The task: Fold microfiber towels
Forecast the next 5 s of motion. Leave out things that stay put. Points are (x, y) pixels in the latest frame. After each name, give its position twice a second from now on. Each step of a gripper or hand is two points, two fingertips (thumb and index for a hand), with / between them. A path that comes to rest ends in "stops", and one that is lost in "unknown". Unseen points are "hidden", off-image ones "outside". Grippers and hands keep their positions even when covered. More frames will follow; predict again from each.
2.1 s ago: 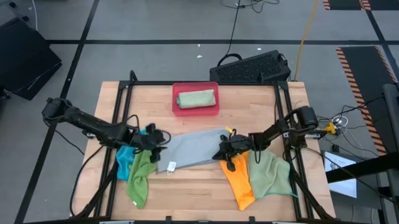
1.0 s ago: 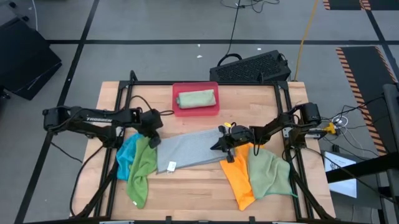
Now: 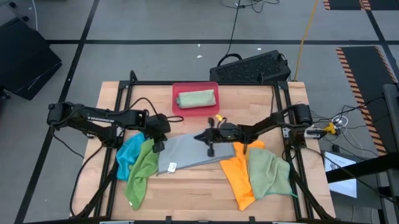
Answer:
robot's left gripper: (166, 139)/(166, 139) (166, 145)/(166, 145) (168, 144)/(168, 145) (169, 144)/(169, 144) (158, 137)/(161, 145) (164, 148)/(167, 156) (165, 156)/(169, 165) (164, 161)/(168, 169) (164, 165)/(164, 166) (156, 154)/(156, 154) (144, 144)/(144, 145)
robot's right gripper: (194, 138)/(194, 138) (172, 146)/(171, 140) (170, 146)/(169, 140) (170, 144)/(170, 144) (175, 145)/(175, 145) (177, 139)/(177, 139) (177, 138)/(177, 138) (176, 137)/(176, 137) (175, 137)/(175, 137) (178, 132)/(178, 132) (186, 145)/(186, 145)

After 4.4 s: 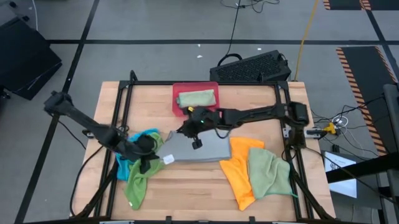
grey microfiber towel: (195, 146) (190, 151) (185, 157) (188, 155) (192, 151) (196, 146) (197, 149) stops
robot's left gripper: (159, 157)/(159, 157) (146, 146)/(146, 146) (152, 135)/(152, 135) (167, 128)/(167, 128) (177, 124)/(177, 124) (182, 117)/(182, 117) (181, 143)/(181, 143) (182, 152)/(182, 153) (184, 158)/(184, 158) (185, 160)/(183, 166) (191, 168)/(190, 173)
robot's right gripper: (177, 131)/(177, 131) (185, 143)/(185, 143) (189, 145)/(189, 144) (196, 127)/(196, 127) (206, 124)/(206, 124) (210, 119)/(210, 119) (209, 141)/(209, 141) (210, 151)/(210, 151) (210, 158)/(210, 157) (215, 166)/(213, 161) (206, 172)/(205, 168)

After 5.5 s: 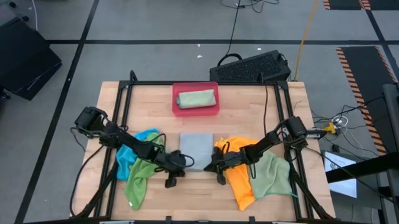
grey microfiber towel: (196, 152) (196, 154) (196, 156) (196, 158) (196, 158) (196, 158) (196, 157) (195, 158) (195, 146) (193, 139) (191, 160)
robot's left gripper: (185, 176)/(184, 177) (188, 156)/(187, 159) (185, 167)/(185, 170) (190, 147)/(190, 151) (185, 140)/(186, 147) (186, 133)/(188, 142) (183, 137)/(184, 144) (184, 142)/(184, 142) (184, 134)/(184, 134) (180, 139)/(180, 140) (180, 171)/(180, 171)
robot's right gripper: (204, 170)/(204, 170) (205, 164)/(205, 164) (204, 164)/(204, 164) (206, 165)/(206, 165) (210, 159)/(210, 159) (209, 142)/(209, 142) (208, 141)/(209, 136) (204, 144)/(205, 141) (202, 137)/(202, 137) (202, 138)/(202, 138) (200, 163)/(200, 163)

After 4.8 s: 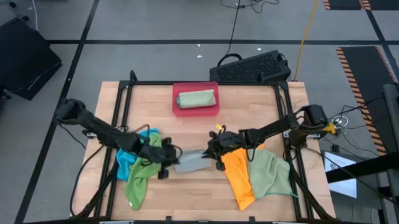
grey microfiber towel: (192, 161) (190, 159) (188, 157) (186, 155) (186, 156) (185, 156) (185, 156) (185, 156) (185, 155) (185, 151) (187, 147)
robot's left gripper: (179, 163)/(179, 164) (178, 159)/(178, 160) (175, 151)/(176, 154) (170, 153)/(171, 156) (173, 150)/(175, 158) (184, 160)/(184, 171) (180, 164)/(180, 176) (176, 163)/(176, 174) (176, 160)/(177, 169) (178, 159)/(179, 160) (183, 149)/(183, 150)
robot's right gripper: (201, 157)/(201, 157) (198, 152)/(198, 152) (198, 145)/(198, 142) (199, 146)/(198, 141) (190, 148)/(190, 148) (190, 148)/(190, 148) (194, 150)/(194, 150) (198, 155)/(198, 152) (199, 156)/(199, 151) (195, 156)/(195, 150) (190, 153)/(190, 146)

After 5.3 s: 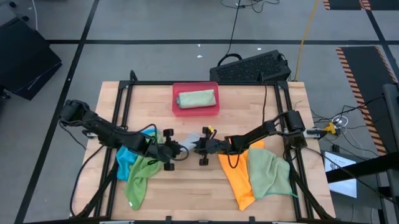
grey microfiber towel: (189, 144) (190, 127) (196, 100) (198, 86) (197, 84) (195, 87) (195, 91) (196, 92) (196, 92) (196, 91) (196, 87)
hand on the right: outside outside outside outside outside (226, 221)/(225, 216) (229, 218)/(228, 210) (233, 219)/(234, 212) (235, 216)/(235, 208) (237, 214)/(236, 205) (237, 213)/(237, 203)
robot's left gripper: (183, 149)/(183, 149) (184, 129)/(185, 134) (189, 99)/(194, 110) (192, 88)/(198, 98) (191, 87)/(192, 88) (186, 83)/(186, 84) (181, 82)/(181, 82) stops
robot's right gripper: (191, 144)/(191, 143) (195, 124)/(196, 123) (202, 97)/(202, 96) (204, 81)/(204, 80) (202, 83)/(202, 83) (200, 88)/(200, 87) (201, 87)/(201, 84) (205, 88)/(205, 85) (204, 91)/(205, 84) (206, 86)/(206, 86) (209, 79)/(209, 79)

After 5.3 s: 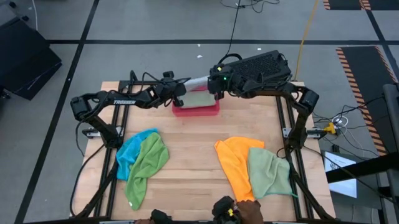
grey microfiber towel: (196, 85) (196, 89) (196, 94) (196, 97) (196, 100) stops
hand on the right: (237, 213)/(238, 203) (236, 216)/(237, 208) (234, 219)/(236, 214) (233, 222)/(235, 218) outside (231, 220)/(231, 213) (232, 218)/(231, 211) (233, 217)/(232, 210) outside outside outside
robot's left gripper: (182, 83)/(182, 83) (184, 91)/(184, 92) (183, 99)/(183, 100) (181, 99)/(182, 105) (178, 94)/(181, 102) (188, 96)/(189, 97) (191, 92)/(191, 92) (187, 98)/(187, 98) (186, 95)/(186, 96) (163, 133)/(165, 137) (146, 144)/(150, 151)
robot's right gripper: (209, 78)/(209, 77) (210, 87)/(210, 87) (209, 96)/(209, 95) (209, 103)/(208, 98) (204, 97)/(204, 94) (200, 95)/(200, 95) (204, 90)/(204, 90) (203, 88)/(203, 88) (209, 108)/(209, 108) (212, 136)/(212, 136) (213, 148)/(213, 148)

